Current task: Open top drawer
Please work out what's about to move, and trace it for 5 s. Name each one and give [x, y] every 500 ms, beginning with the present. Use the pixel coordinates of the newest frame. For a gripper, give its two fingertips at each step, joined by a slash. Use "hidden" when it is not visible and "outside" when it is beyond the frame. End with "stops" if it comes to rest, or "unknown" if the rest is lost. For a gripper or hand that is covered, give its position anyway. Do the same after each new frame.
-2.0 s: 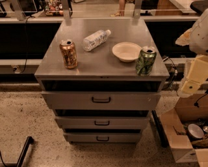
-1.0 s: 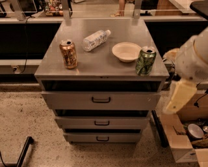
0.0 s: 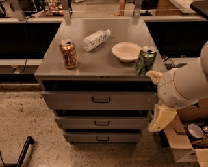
grey top drawer: [101, 96] [101, 96] [101, 96] [101, 96] [101, 96] [101, 96] [101, 96] [101, 96] [101, 96] [101, 97] [101, 100]
robot gripper with yellow fingers: [147, 74]/[150, 130] [134, 86]/[136, 139] [128, 90]/[131, 141] [125, 90]/[129, 140] [120, 90]/[126, 136] [115, 90]/[123, 132] [113, 89]/[122, 128] [115, 87]/[121, 122] [115, 89]/[119, 117] [116, 90]/[117, 112] [116, 97]/[118, 114]

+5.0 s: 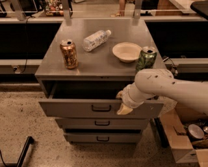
grey top drawer: [101, 100] [101, 107] [100, 110] [100, 110] [100, 110] [100, 110] [100, 110] [100, 110] [100, 110] [100, 112] [100, 115]
robot gripper with yellow fingers: [116, 97]/[118, 114] [120, 105]/[122, 123] [122, 94]/[128, 131] [121, 90]/[128, 130] [120, 94]/[125, 117] [120, 99]/[122, 109] [118, 107]/[119, 109] [116, 110]/[117, 112] [112, 116]/[113, 118] [110, 120]/[111, 122] [110, 127]/[111, 129]

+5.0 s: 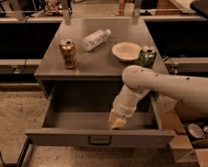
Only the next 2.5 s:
robot gripper with yellow fingers: [110, 127]/[111, 129] [109, 129]/[111, 131] [110, 127]/[111, 129] [111, 114]/[112, 116] [112, 102]/[114, 104] [112, 94]/[114, 96]

